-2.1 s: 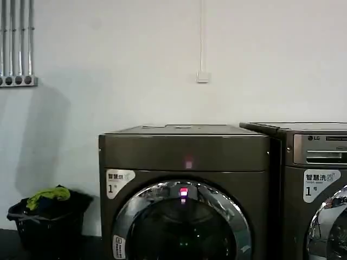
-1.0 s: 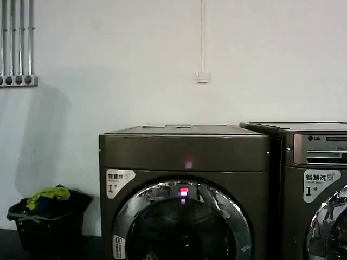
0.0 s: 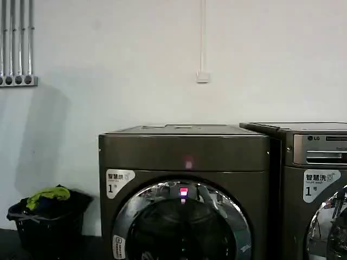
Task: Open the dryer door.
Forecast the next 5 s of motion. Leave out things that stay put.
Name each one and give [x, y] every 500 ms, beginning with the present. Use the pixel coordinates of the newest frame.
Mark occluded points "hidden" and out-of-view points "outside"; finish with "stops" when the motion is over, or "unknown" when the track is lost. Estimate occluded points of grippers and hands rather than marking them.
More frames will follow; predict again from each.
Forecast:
round chrome-rimmed dryer door: [182, 241] [181, 241] [180, 243] [179, 245] [178, 247] [178, 249] [178, 251] [179, 253] [180, 254] stops

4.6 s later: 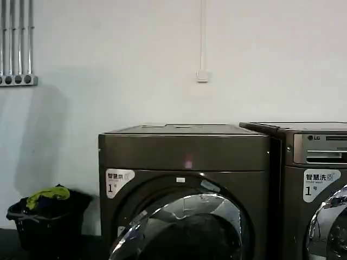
round chrome-rimmed dryer door: [181, 255] [181, 255] [182, 255] [183, 255] [188, 256] [200, 257] [216, 258] [232, 258] [246, 258] [264, 258] [286, 258]

